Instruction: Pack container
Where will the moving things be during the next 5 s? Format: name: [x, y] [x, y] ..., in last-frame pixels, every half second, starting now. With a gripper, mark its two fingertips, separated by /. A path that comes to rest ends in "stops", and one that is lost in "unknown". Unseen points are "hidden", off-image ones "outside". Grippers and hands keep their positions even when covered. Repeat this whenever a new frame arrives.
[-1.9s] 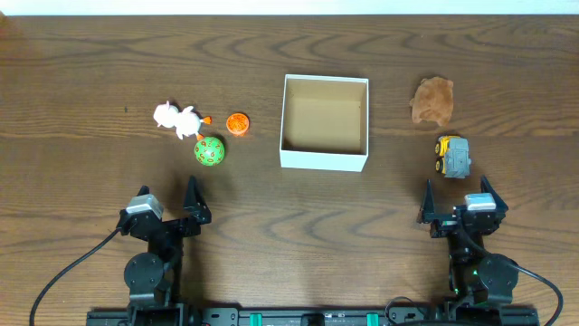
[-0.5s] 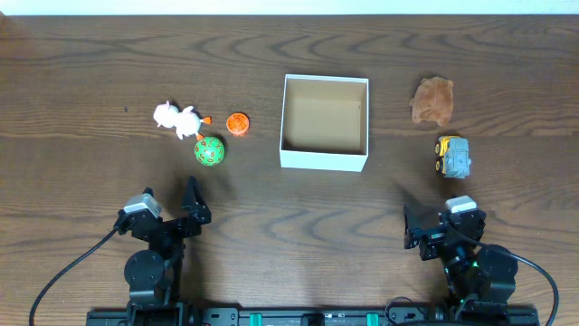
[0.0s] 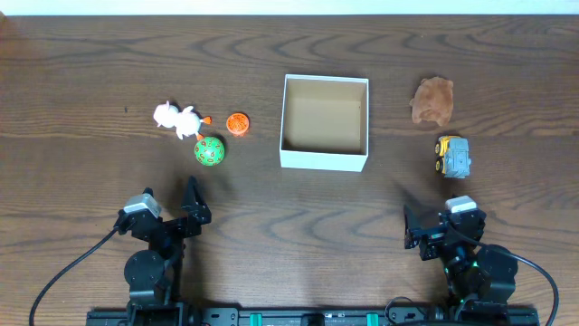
brown plush animal: [432, 101] [432, 101] [432, 101] [432, 101] [432, 101] [432, 101] [432, 103] [415, 103] [327, 85] [314, 106] [305, 120]
robot's left gripper: [151, 189]/[192, 179] [151, 189]/[192, 180] [141, 182]/[186, 171] [130, 132]/[181, 121] [136, 131]/[185, 120] [139, 146]/[187, 135] [139, 148]/[187, 137] stops
robot's right gripper: [406, 207]/[452, 198] [398, 206]/[440, 195] [402, 195]/[443, 188] [422, 128]/[469, 126] [423, 88]/[468, 89] [421, 91]/[462, 96] [420, 104]/[442, 107] [425, 97]/[432, 98] [324, 79]/[333, 80] [301, 110]/[308, 112] [290, 114]/[319, 116]

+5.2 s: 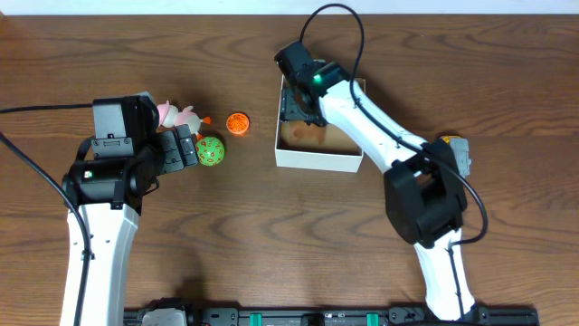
yellow and grey toy truck: [453, 157] [453, 157] [453, 157] [453, 157] [452, 157] [451, 157] [418, 91] [340, 84] [349, 96] [343, 96] [333, 94]
robot's right gripper: [291, 110]/[322, 113] [332, 83]/[373, 89] [446, 110]/[491, 123] [434, 148]/[473, 159] [440, 158]/[468, 165] [444, 158]/[464, 164] [412, 100]/[435, 104] [329, 97]/[352, 95] [340, 104]/[361, 107] [335, 107]/[355, 103] [334, 113]/[349, 98]

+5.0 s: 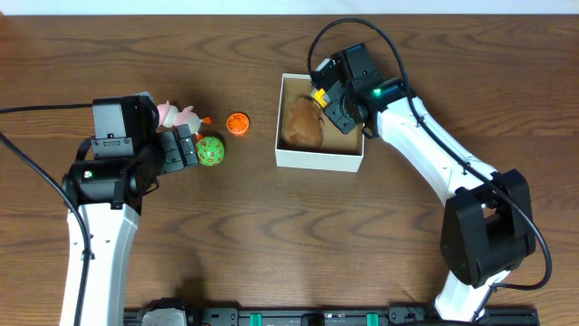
brown plush animal: [304, 122] [309, 121] [314, 119] [313, 119] [315, 118] [315, 118] [315, 118] [315, 118] [315, 118] [315, 118] hidden
yellow and grey toy truck: [333, 94] [337, 95] [346, 97] [348, 107] [353, 108] stops
white cardboard box: [320, 122] [325, 121] [331, 120] stops
robot's left gripper: [140, 152]/[188, 141] [140, 152]/[188, 141] [140, 152]/[188, 141] [140, 152]/[188, 141] [140, 152]/[188, 141] [140, 152]/[188, 141] [140, 152]/[188, 141] [144, 128]/[191, 117] [161, 110]/[196, 107] [175, 125]/[198, 126] [183, 121]/[184, 121]
robot's right gripper: [334, 113]/[349, 98] [349, 108]/[361, 91] [352, 113]/[363, 94] [351, 124]/[361, 102] [358, 113]/[370, 85] [338, 101]/[357, 65] [397, 99]/[445, 97] [451, 100]/[491, 122] [449, 103]/[488, 125] [448, 104]/[488, 126] [447, 110]/[486, 132]

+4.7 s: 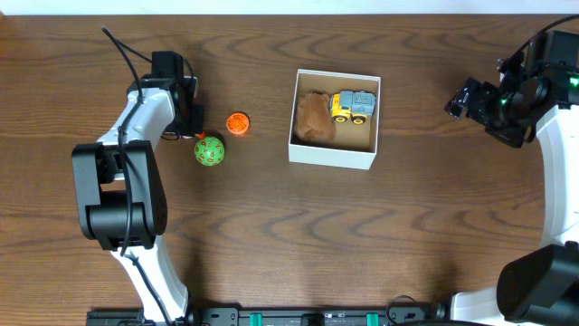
pink and white toy duck: [181, 120] hidden hidden hidden hidden hidden hidden hidden [346, 139] stops
robot's left gripper: [184, 127]/[191, 127] [176, 108]/[177, 108] [265, 101]/[266, 101] [332, 120]/[333, 120] [352, 127]/[353, 127] [341, 129]/[364, 136] [331, 118]/[359, 128] [189, 113]/[224, 115] [187, 133]/[217, 133] [195, 152]/[221, 152] [198, 145]/[214, 145]
robot's right gripper: [448, 106]/[487, 128] [447, 110]/[486, 132] [457, 108]/[495, 134] [468, 110]/[504, 138] stops

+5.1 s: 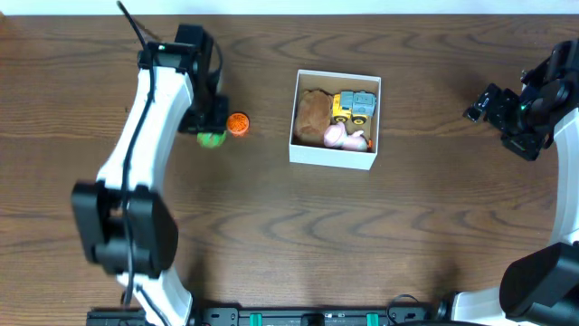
green patterned ball: [211, 133] hidden [310, 137] [312, 137] hidden hidden [311, 140] stops
robot's left gripper: [202, 132]/[219, 133] [306, 106]/[322, 114] [299, 122]/[324, 135] [300, 107]/[326, 118] [312, 117]/[315, 119] [306, 133]/[315, 137] [287, 95]/[315, 107] [211, 108]/[247, 111] [219, 124]/[253, 127] [223, 123]/[256, 126] [229, 124]/[251, 126]

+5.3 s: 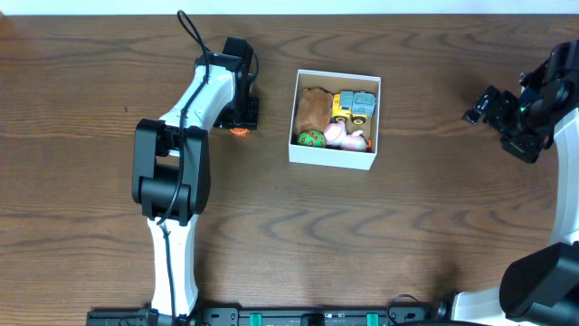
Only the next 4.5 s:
small orange disc: [240, 125] [235, 113] hidden hidden hidden [353, 122] stops
robot's left gripper: [230, 125]/[250, 126] [226, 113]/[246, 115] [302, 84]/[323, 94] [331, 116]/[348, 126] [322, 105]/[353, 123] [205, 73]/[253, 85] [36, 152]/[114, 135] [16, 184]/[97, 161] stops
robot's right gripper: [465, 116]/[502, 145] [465, 116]/[502, 145] [465, 116]/[502, 145] [465, 117]/[502, 146] [465, 117]/[502, 145] [461, 112]/[498, 134] [487, 94]/[550, 87] [486, 149]/[562, 133] [468, 179]/[535, 168] [463, 160]/[531, 137]

